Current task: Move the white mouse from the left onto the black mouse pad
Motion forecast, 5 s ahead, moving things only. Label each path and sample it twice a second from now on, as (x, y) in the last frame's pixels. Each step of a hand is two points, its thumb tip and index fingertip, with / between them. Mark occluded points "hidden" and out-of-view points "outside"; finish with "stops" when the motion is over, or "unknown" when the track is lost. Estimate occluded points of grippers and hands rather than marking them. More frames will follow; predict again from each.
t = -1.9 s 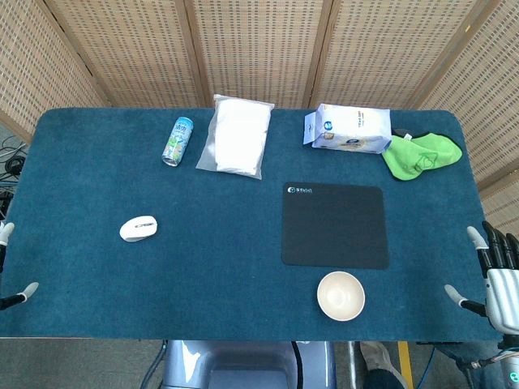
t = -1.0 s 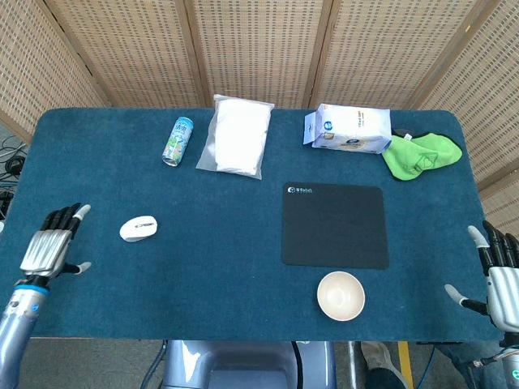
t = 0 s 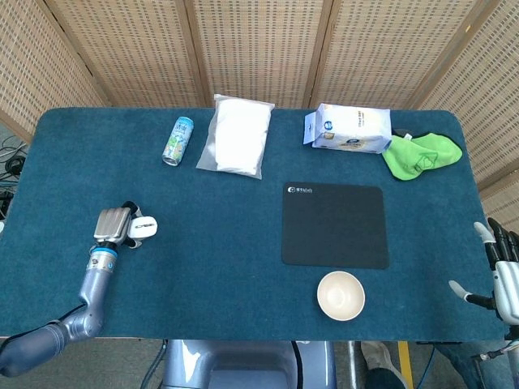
white computer mouse: (139, 229) (153, 219) (182, 210) (220, 210) (227, 216) stops
left robot hand: (140, 244)/(139, 213) (156, 235)/(151, 204) (186, 226)/(177, 196) (224, 226)/(213, 197) (234, 231)/(223, 189) (211, 216)/(203, 158) (111, 216)/(96, 153) (62, 269)/(41, 205) (48, 276)/(24, 211) (50, 276)/(31, 211) (39, 269)/(13, 204)
right robot hand: (450, 281)/(475, 223) (449, 283)/(474, 224) (449, 283)/(475, 224) (454, 282)/(480, 223) (454, 282)/(481, 223) (450, 284)/(475, 224) (448, 284)/(471, 225) (441, 285)/(463, 228) (388, 266)/(390, 206) (289, 244)/(281, 190) (253, 233)/(250, 185)

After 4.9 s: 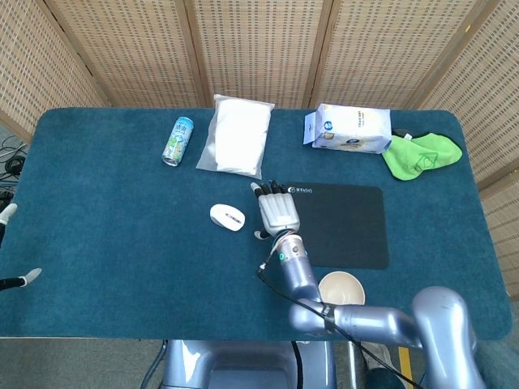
white computer mouse: (228, 217) (228, 217) (228, 217) (226, 215) (225, 212) (241, 215) (277, 233) (304, 247) (321, 237) (328, 229) (329, 220)
left robot hand: (41, 270)/(15, 204) (32, 266)/(4, 202) (30, 263)/(1, 200) (31, 263)/(2, 200) (32, 263)/(4, 201) (36, 264)/(10, 202) (42, 266)/(20, 204) (46, 267)/(25, 205) (48, 266)/(29, 206) stops
right robot hand: (255, 233)/(252, 184) (241, 232)/(239, 190) (230, 230)/(232, 191) (226, 227)/(229, 194) (225, 224)/(226, 194) (245, 226)/(238, 197) (287, 244)/(266, 218) (317, 253)/(287, 237) (334, 243)/(302, 238) (339, 235)/(311, 237) (338, 229)/(308, 226)

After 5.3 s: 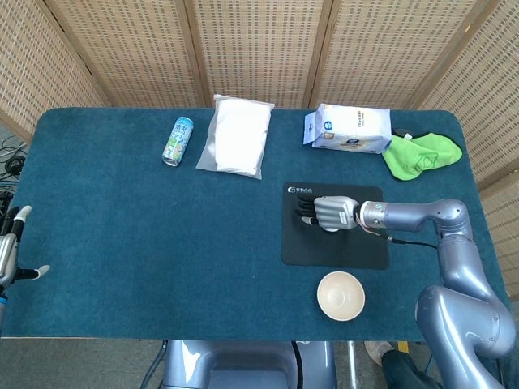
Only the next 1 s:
right robot hand: (335, 227)/(302, 219) (324, 217)/(296, 195) (365, 217)/(335, 176)

